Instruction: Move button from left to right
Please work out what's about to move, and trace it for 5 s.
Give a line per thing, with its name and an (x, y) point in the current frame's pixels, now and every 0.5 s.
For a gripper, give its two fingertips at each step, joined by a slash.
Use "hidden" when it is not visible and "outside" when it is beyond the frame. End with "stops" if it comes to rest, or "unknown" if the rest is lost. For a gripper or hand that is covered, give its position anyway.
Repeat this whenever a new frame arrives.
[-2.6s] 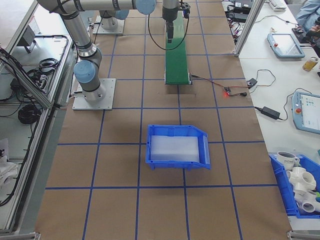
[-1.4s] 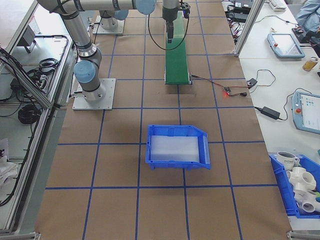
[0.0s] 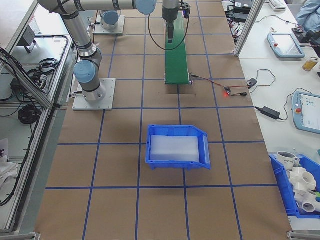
robot gripper: (170, 43)/(170, 40) (170, 43)/(170, 40) (170, 43)/(170, 40) (170, 43)/(170, 40) (170, 43)/(170, 40) (170, 43)/(170, 40) (173, 47)/(173, 44) (178, 54)/(178, 51) (182, 61)/(182, 57) (184, 66)/(184, 62) (184, 68)/(184, 65)

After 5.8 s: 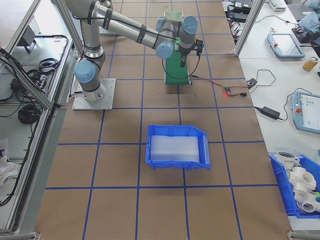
green push button: (178, 43) (178, 50) (178, 56) (179, 60) (179, 65) (186, 71) (188, 88) (184, 115) (181, 142) (180, 145) (180, 145)
robot gripper: (182, 67)/(182, 64) (181, 62)/(181, 58) (180, 61)/(180, 57) (179, 65)/(179, 61) (179, 68)/(179, 65) (187, 73)/(187, 70) (189, 90)/(188, 87) (185, 117)/(184, 114) (182, 143)/(180, 140) (180, 136)/(178, 132) (179, 123)/(177, 119)

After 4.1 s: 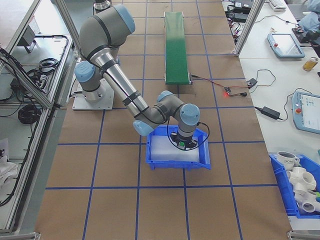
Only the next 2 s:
robot gripper: (182, 146)/(179, 144) (180, 134)/(178, 130) (179, 121)/(177, 117) (178, 107)/(176, 102) (178, 65)/(176, 61)

